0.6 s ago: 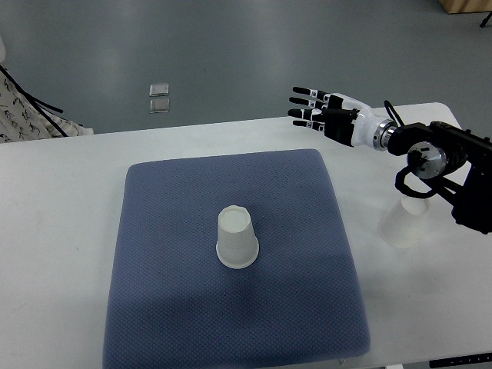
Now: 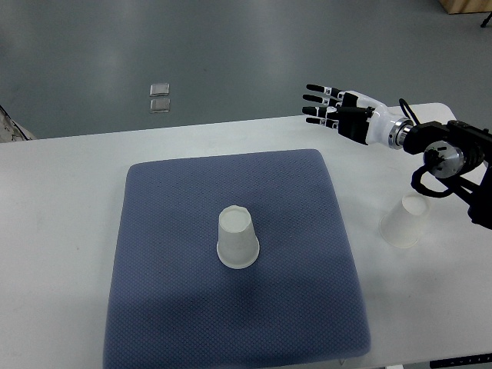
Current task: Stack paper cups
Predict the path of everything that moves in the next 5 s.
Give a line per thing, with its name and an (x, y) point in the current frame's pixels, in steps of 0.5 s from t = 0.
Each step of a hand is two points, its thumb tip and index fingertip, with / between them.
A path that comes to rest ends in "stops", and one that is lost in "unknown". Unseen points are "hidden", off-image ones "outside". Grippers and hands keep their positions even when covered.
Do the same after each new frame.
white paper cup: (405, 221) (405, 221) (405, 221) (405, 221) (405, 221) (405, 221) (399, 212) (391, 202) (305, 177) (247, 183) (239, 197)
black and white robot hand: (319, 112)/(307, 87) (354, 138)/(332, 105) (388, 164)/(357, 123) (418, 190)/(378, 143) (426, 217)/(387, 174) (421, 226)/(382, 185) (413, 218)/(380, 186) (404, 206)/(378, 185) (324, 179)/(288, 159) (266, 183)/(227, 168) (253, 196)/(216, 186)

